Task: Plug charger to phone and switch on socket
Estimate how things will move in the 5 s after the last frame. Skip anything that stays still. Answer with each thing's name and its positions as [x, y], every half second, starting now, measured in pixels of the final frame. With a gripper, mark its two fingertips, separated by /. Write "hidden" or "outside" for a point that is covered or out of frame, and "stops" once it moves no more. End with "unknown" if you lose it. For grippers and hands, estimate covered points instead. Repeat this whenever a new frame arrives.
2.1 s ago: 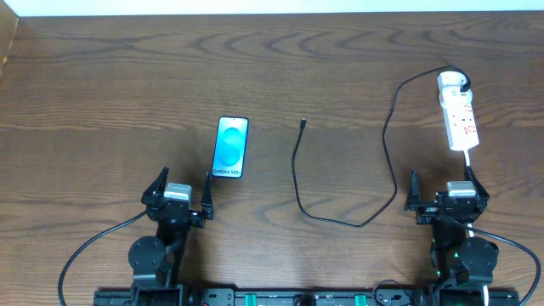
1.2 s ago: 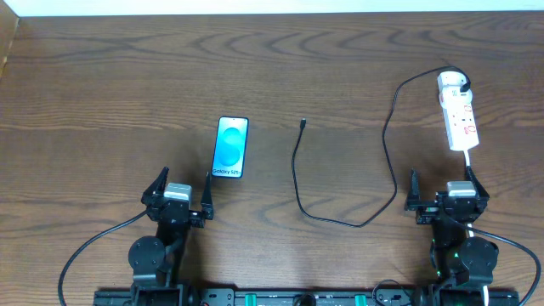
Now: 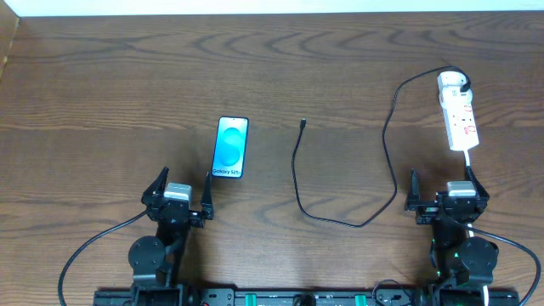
robot's left gripper: [169, 168]/[208, 176] [169, 168]/[208, 176] [169, 168]/[208, 176] [169, 168]/[208, 175] [169, 168]/[208, 175] [169, 168]/[208, 175] [171, 168]/[209, 175] [168, 155]/[207, 163] [173, 139]/[212, 148] [178, 124]/[216, 132] [179, 97]/[216, 100]

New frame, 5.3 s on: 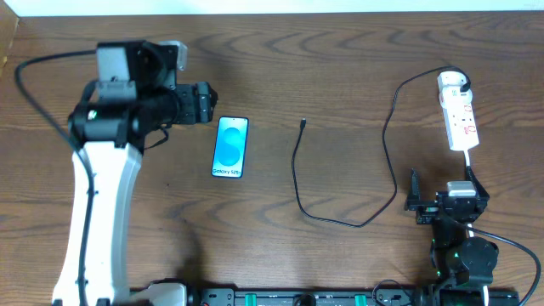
robot's left gripper: [184, 91]/[220, 94] [195, 108]/[229, 111] [205, 122]/[237, 124] [210, 135]/[241, 135] [215, 135]/[245, 137] [215, 134]/[245, 136] [215, 138]/[245, 140] [217, 141]/[247, 143] [216, 143]/[246, 145] stops

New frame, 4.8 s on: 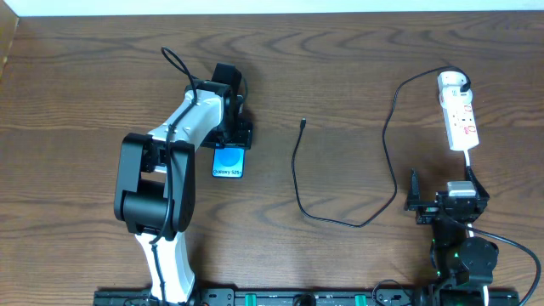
blue-screen Galaxy phone: [230, 148] [230, 149] [231, 147] [235, 147] [242, 145] [249, 141] [254, 130] [264, 120] [267, 116] [264, 117] [249, 129]
robot's left gripper: [218, 142]/[244, 145] [218, 143]/[245, 144] [219, 141]/[246, 142] [220, 140]/[247, 139] [229, 140]/[255, 134] [240, 142]/[263, 129] [247, 135]/[259, 110] [260, 132]/[265, 102] [263, 131]/[266, 100] [263, 131]/[265, 100] [245, 138]/[251, 110]

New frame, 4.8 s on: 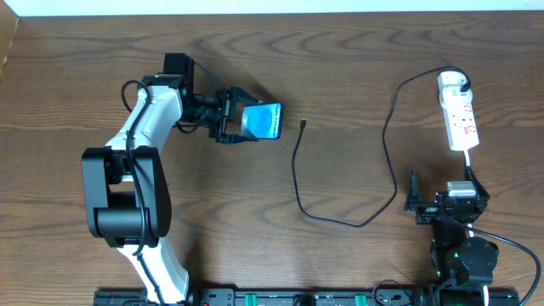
blue-screen Galaxy phone: [259, 122] [238, 138] [232, 142] [231, 137] [236, 119] [244, 113] [246, 110] [249, 110] [253, 112] [258, 113] [258, 113]
robot's left gripper: [256, 135]/[260, 105] [224, 149]/[237, 124] [217, 149]/[234, 127] [216, 142]/[233, 120] [223, 123]/[238, 99] [235, 119]/[247, 92] [238, 119]/[247, 90] [241, 119]/[249, 90] [249, 122]/[258, 93] [253, 123]/[263, 94] [254, 123]/[263, 94]
robot's right gripper: [414, 171]/[464, 168] [414, 171]/[464, 168] [415, 170]/[466, 169] [407, 167]/[455, 162] [388, 133]/[431, 116] [320, 116]/[341, 99] [288, 117]/[305, 112] [266, 115]/[281, 116] [266, 111]/[281, 113] [268, 112]/[280, 114] [272, 113]/[277, 114]

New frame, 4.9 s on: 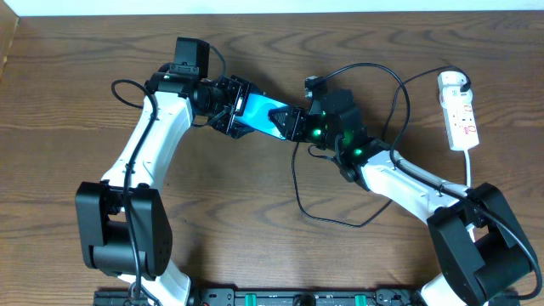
blue-screen Galaxy phone: [258, 113] [258, 112] [257, 110] [279, 87] [293, 66] [284, 65] [277, 64] [273, 65] [272, 62] [271, 61] [264, 65]
robot's left gripper: [253, 123]/[263, 94] [254, 122]/[263, 94] [254, 120]/[263, 92] [259, 90]/[267, 67] [261, 77]/[270, 59] [261, 70]/[270, 57] [262, 55]/[269, 41] [262, 53]/[267, 38] [264, 50]/[267, 42] [265, 47]/[266, 46] [256, 49]/[256, 48]
robot's right gripper: [271, 113]/[278, 114] [271, 111]/[274, 111] [270, 107]/[270, 107] [294, 86]/[294, 86] [303, 70]/[303, 70] [293, 69]/[293, 69] [288, 65]/[288, 65] [281, 69]/[281, 69] [282, 68]/[282, 68] [283, 67]/[283, 69] [286, 60]/[285, 75]

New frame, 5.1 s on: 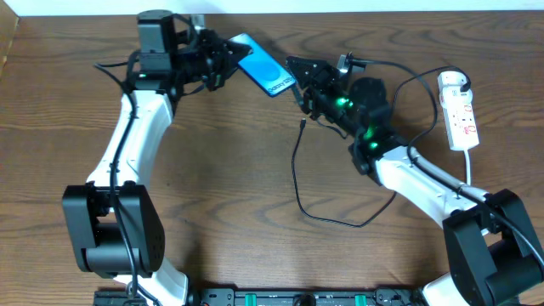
blue-screen Galaxy phone: [262, 65] [229, 74] [218, 73] [218, 74] [218, 75] [218, 75] [219, 79] stops
black charger cable: [385, 150] [385, 150] [385, 150] [385, 150] [385, 150] [385, 150] [383, 150] [383, 147] [377, 146] [369, 146] [365, 145]
robot's left gripper: [248, 53]/[248, 52] [219, 59]/[219, 58] [207, 58]/[207, 57] [207, 59]/[208, 57] [208, 60]/[208, 59] [208, 61]/[208, 60] [208, 64]/[209, 63] [214, 60]/[214, 59] [217, 60]/[217, 59] [217, 60]/[217, 59] [224, 61]/[224, 60]
robot's right gripper: [290, 61]/[291, 76] [309, 106]/[318, 113] [310, 80]/[323, 83] [297, 115]/[306, 117] [294, 130]/[301, 132] [293, 130]/[299, 132] [288, 127]/[288, 127] [292, 111]/[292, 111] [282, 126]/[282, 126] [259, 131]/[259, 131] [257, 131]/[257, 131]

